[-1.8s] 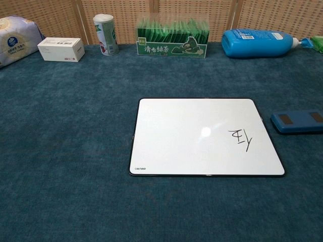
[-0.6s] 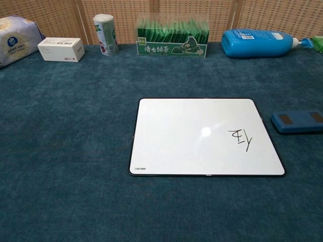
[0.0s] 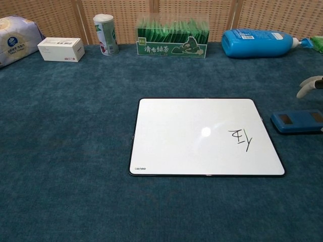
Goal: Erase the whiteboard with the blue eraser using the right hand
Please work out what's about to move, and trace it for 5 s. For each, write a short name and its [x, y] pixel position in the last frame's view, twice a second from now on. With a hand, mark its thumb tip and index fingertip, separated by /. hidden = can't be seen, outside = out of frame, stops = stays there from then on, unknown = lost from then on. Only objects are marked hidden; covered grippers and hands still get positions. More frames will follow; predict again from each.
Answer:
blue eraser: [300, 122] [300, 122] [300, 122] [299, 117] [286, 114] [260, 120] [230, 133] [232, 132] [241, 128] [233, 122] [233, 117]
black-framed whiteboard: [202, 137] [202, 137] [202, 137] [202, 137] [202, 137] [202, 137] [202, 137] [206, 136] [209, 135] stops
right robot hand: [321, 130]/[298, 97] [318, 130]/[296, 101] [317, 133]/[295, 106] [311, 128]/[294, 107] [297, 125]/[281, 104] [272, 132]/[255, 110] [242, 143]/[227, 121] [244, 141]/[229, 121] [253, 138]/[239, 117] [244, 132]/[232, 111] [243, 129]/[232, 108]

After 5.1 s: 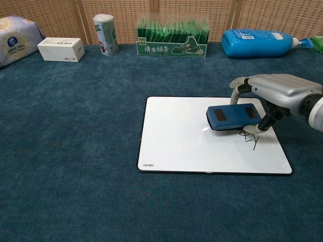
blue eraser: [234, 116] [246, 127] [262, 132] [260, 129] [258, 126] [272, 133] [267, 134] [254, 129] [261, 137] [250, 137] [236, 131]
right robot hand: [244, 129]/[233, 107] [256, 139]/[244, 117] [272, 143]/[259, 121] [271, 140]/[258, 119] [268, 137]/[256, 116] [283, 144]/[269, 122] [278, 145]/[262, 123] [265, 139]/[250, 118] [271, 148]/[256, 126] [261, 147]/[245, 125] [247, 140]/[232, 120]

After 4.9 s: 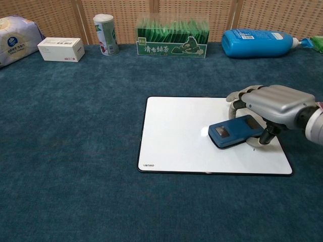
blue eraser: [236, 132] [236, 129] [259, 142] [249, 139] [245, 111] [255, 123] [258, 141] [261, 142] [266, 140] [274, 145] [267, 145]
right robot hand: [247, 141]/[232, 120] [246, 139]/[233, 118] [270, 153]/[255, 131] [260, 149]/[244, 127] [254, 120]/[240, 101] [265, 131]/[251, 112] [269, 151]/[253, 130] [272, 152]/[256, 130] [277, 150]/[261, 128] [285, 155]/[268, 133] [278, 155]/[262, 132]

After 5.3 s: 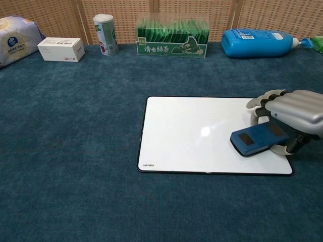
blue eraser: [260, 139] [269, 114] [299, 111] [301, 118] [277, 130] [272, 143] [264, 141] [256, 138] [270, 134] [303, 111] [311, 117]
right robot hand: [271, 148]/[254, 127] [280, 123]/[263, 103] [309, 120]/[295, 101] [312, 129]/[298, 108] [287, 140]/[272, 119] [282, 153]/[267, 131] [274, 151]/[259, 130] [266, 147]/[250, 127] [281, 142]/[265, 122] [316, 120]/[299, 101] [322, 127]/[308, 107]

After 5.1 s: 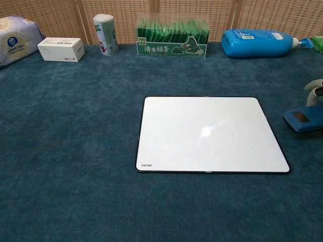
blue eraser: [313, 118] [314, 119] [306, 121] [304, 122] [285, 129] [265, 127] [262, 133] [273, 142] [270, 143] [263, 141] [259, 128]
black-framed whiteboard: [207, 135] [207, 135] [207, 135] [207, 135] [207, 135] [207, 135] [207, 135] [213, 138] stops
right robot hand: [322, 129]/[309, 108] [322, 130]/[311, 109] [318, 132]/[302, 111] [317, 133]/[300, 112] [296, 139]/[279, 118] [274, 136]/[258, 116] [271, 142]/[256, 121] [283, 152]/[267, 130] [280, 152]/[264, 131] [274, 151]/[257, 129] [269, 138]/[253, 117]

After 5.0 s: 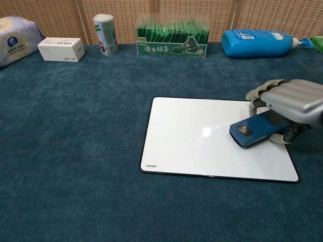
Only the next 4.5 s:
blue eraser: [259, 128] [276, 131] [295, 140] [278, 140] [265, 135] [279, 124] [305, 115] [320, 115] [319, 118] [314, 118]
black-framed whiteboard: [215, 139] [215, 139] [215, 139] [215, 139] [207, 137] [203, 136] stops
right robot hand: [269, 138]/[253, 117] [286, 139]/[270, 119] [307, 150]/[289, 129] [289, 148]/[271, 128] [276, 142]/[258, 123] [292, 133]/[274, 113] [316, 124]/[302, 104] [322, 125]/[318, 104] [322, 128]/[321, 100] outside

